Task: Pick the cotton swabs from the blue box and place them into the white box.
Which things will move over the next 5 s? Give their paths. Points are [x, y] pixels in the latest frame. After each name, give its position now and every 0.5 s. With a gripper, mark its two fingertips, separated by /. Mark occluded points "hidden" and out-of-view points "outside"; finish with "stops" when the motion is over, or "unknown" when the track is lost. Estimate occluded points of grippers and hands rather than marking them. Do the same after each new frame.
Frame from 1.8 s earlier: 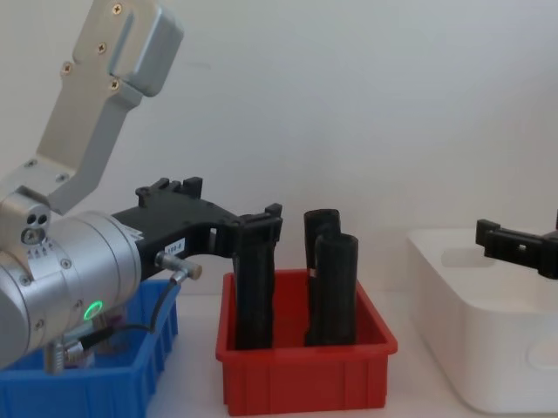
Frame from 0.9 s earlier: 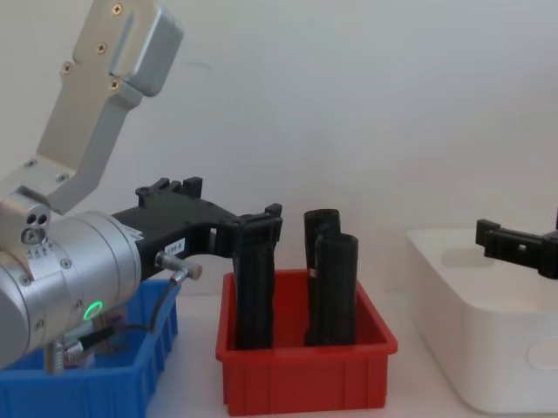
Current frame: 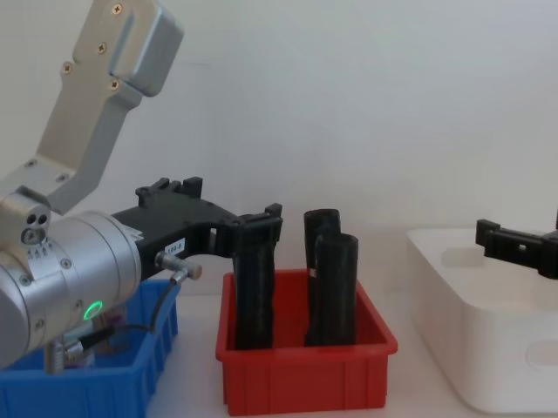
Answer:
clear swab jar with teal lid: [71, 359] [71, 359] [71, 359] [71, 359] [71, 359] [71, 359] [74, 349] [81, 325] [97, 280] [143, 226] [205, 199]
left gripper: [276, 222]/[194, 192] [259, 216]/[180, 191] [208, 241]/[132, 224] [162, 265]/[89, 255] [138, 289]/[68, 279] [115, 314]/[47, 304] [103, 319]/[40, 310] [109, 295]/[54, 288] [125, 251]/[76, 245] [174, 196]/[126, 189] [236, 167]/[191, 160]

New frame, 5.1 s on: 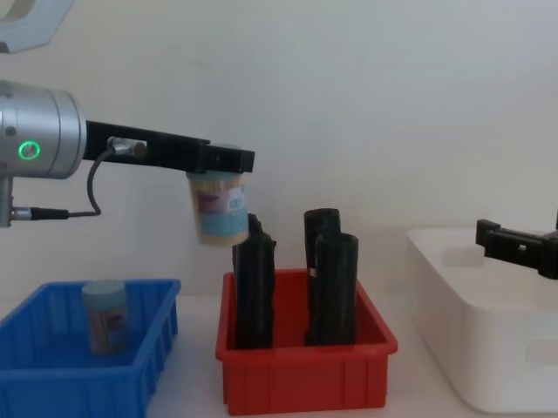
clear swab jar with teal lid: [218, 195] [252, 186] [263, 182] [269, 181] [269, 181] [269, 181] [269, 181] [269, 178] [284, 173] [323, 165] [420, 155]
left gripper: [249, 162]/[205, 155] [285, 149]/[239, 140] [296, 145]/[250, 135] [301, 143]/[255, 133] [303, 143]/[255, 133] [303, 143]/[255, 133] [303, 143]/[255, 133] [307, 143]/[247, 131] [310, 143]/[242, 130] stops
right gripper: [481, 234]/[556, 221] [471, 233]/[548, 219] [422, 228]/[498, 206] [354, 235]/[428, 201] [298, 232]/[368, 198] [263, 219]/[332, 191] [241, 206]/[301, 185] [240, 201]/[292, 185] [254, 195]/[302, 182] [293, 186]/[342, 174] [387, 175]/[438, 166]

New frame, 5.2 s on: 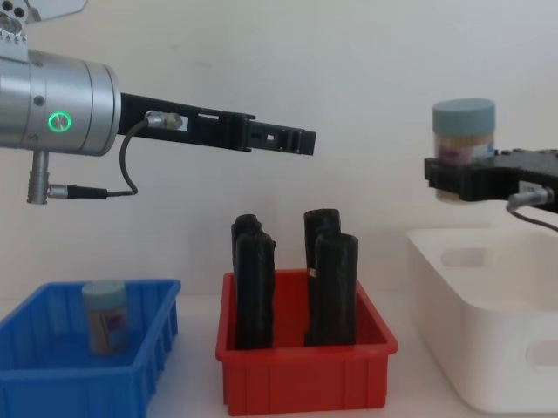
clear swab jar with teal lid: [464, 151] [556, 185] [556, 292] [556, 341] [556, 350] [556, 357] stops
left gripper: [310, 143]/[242, 130] [310, 143]/[242, 130] [310, 143]/[242, 130] [310, 143]/[242, 130] [310, 143]/[242, 130] [309, 148]/[241, 134] [301, 172]/[233, 155] [290, 198]/[218, 174] [280, 216]/[202, 186] [276, 221]/[196, 191] [276, 222]/[194, 192]
right gripper: [430, 171]/[481, 163] [526, 205]/[556, 193] [538, 254]/[556, 242] [547, 261]/[556, 248] [553, 238]/[556, 226] [555, 220]/[556, 209] [538, 225]/[556, 213] [508, 231]/[556, 218] [483, 234]/[556, 221] [482, 234]/[556, 221] [470, 235]/[547, 221]

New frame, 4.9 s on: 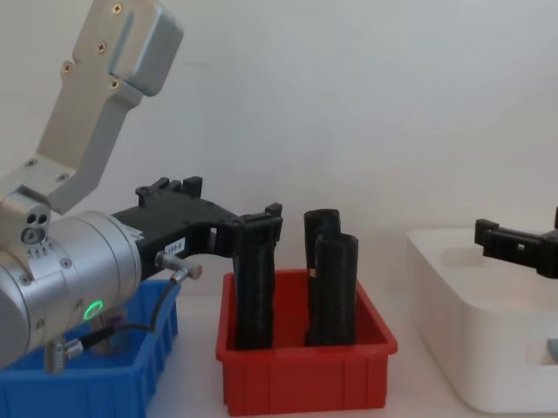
black roll of bags: [335, 300] [335, 300] [335, 300] [335, 300] [335, 300] [331, 300] [331, 274] [380, 238] [432, 202] [485, 165] [508, 257]
right gripper: [480, 233]/[556, 220] [443, 240]/[516, 224] [390, 254]/[457, 237] [332, 270]/[393, 252] [302, 273]/[360, 257] [302, 272]/[344, 260] [308, 233]/[346, 226] [358, 196]/[397, 190] [411, 159]/[452, 155] [464, 123]/[507, 119] [470, 129]/[527, 120]

